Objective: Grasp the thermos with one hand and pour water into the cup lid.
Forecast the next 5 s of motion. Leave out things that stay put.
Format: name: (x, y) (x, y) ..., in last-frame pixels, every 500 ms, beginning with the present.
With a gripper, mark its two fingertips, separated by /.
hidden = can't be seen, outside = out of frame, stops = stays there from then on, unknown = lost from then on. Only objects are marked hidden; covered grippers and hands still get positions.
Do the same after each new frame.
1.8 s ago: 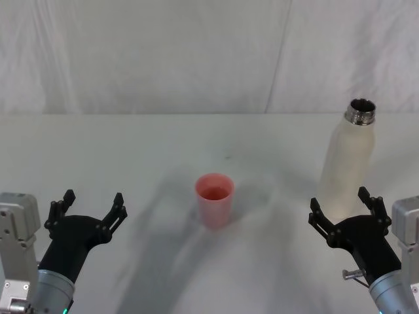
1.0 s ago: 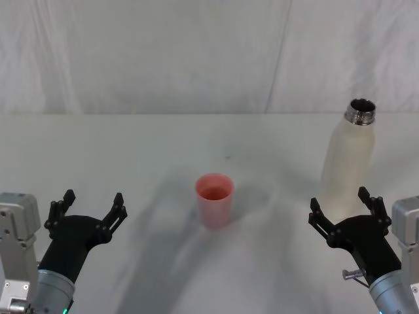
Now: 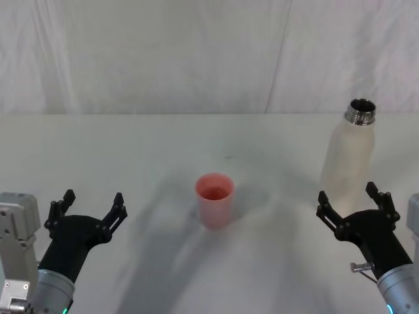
cream thermos bottle: (346, 164) (346, 164) (346, 164) (347, 163) (347, 163) (346, 163) (344, 162) (341, 161) (341, 161) (339, 157) (335, 137)
robot's right gripper: (322, 193)/(367, 186) (327, 179)/(370, 172) (334, 169)/(376, 163) (333, 165)/(374, 160) (331, 162)/(370, 157) (325, 159)/(363, 153) (322, 156)/(360, 149) (318, 155)/(355, 149) (319, 155)/(354, 149) (318, 154)/(354, 147) (313, 134)/(350, 122)

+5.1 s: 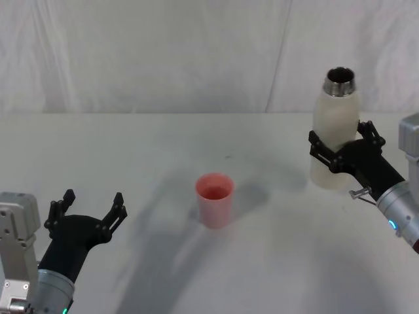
cream thermos bottle: (335, 133) (317, 125) (299, 130) (291, 139) (284, 152) (284, 152) (285, 151) (286, 151) stops
robot's right gripper: (311, 132)/(348, 118) (293, 135)/(326, 108) (276, 145)/(304, 111) (270, 157)/(291, 121) (265, 168)/(281, 131) (265, 170)/(278, 134) (269, 166)/(280, 131) (269, 166)/(279, 131) (269, 166)/(277, 132) (270, 166)/(277, 132) (272, 164)/(277, 130)

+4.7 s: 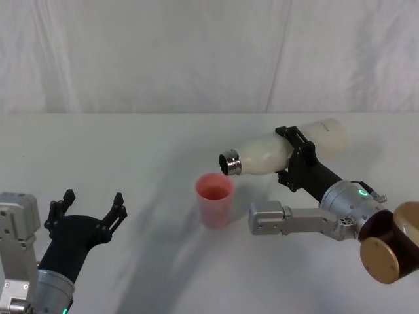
cream thermos bottle: (286, 149) (286, 147) (286, 145) (285, 143) (285, 141) (286, 139) (287, 139) (288, 139) (293, 135) (304, 122) (310, 121)
robot's right gripper: (271, 165)/(277, 131) (272, 163)/(277, 129) (272, 161)/(277, 127) (271, 159)/(276, 125) (271, 158)/(276, 124) (271, 156)/(276, 122) (270, 156)/(275, 122) (271, 157)/(276, 122) (273, 149)/(292, 113) (280, 132)/(314, 101) (286, 130)/(322, 102)

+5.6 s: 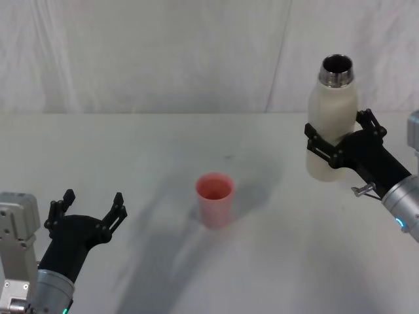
cream thermos bottle: (332, 122) (344, 126) (349, 135) (345, 147) (340, 154) (340, 159) (338, 160) stops
robot's right gripper: (307, 125)/(345, 107) (321, 127)/(358, 114) (326, 134)/(363, 123) (321, 144)/(357, 133) (318, 152)/(353, 141) (319, 156)/(353, 146) (316, 156)/(350, 146) (316, 156)/(350, 146) (315, 156)/(351, 146) (316, 157)/(352, 148) (316, 160)/(351, 151)

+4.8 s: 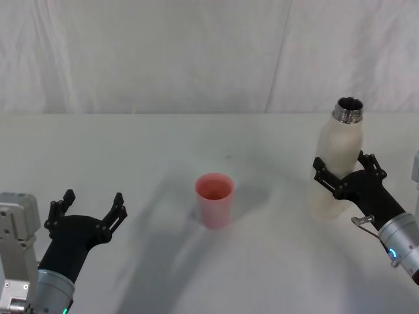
robot's right gripper: (316, 159)/(351, 150) (317, 162)/(353, 153) (319, 162)/(355, 153) (321, 164)/(357, 155) (323, 171)/(359, 162) (324, 182)/(361, 173) (301, 196)/(337, 184) (293, 197)/(328, 184) stops

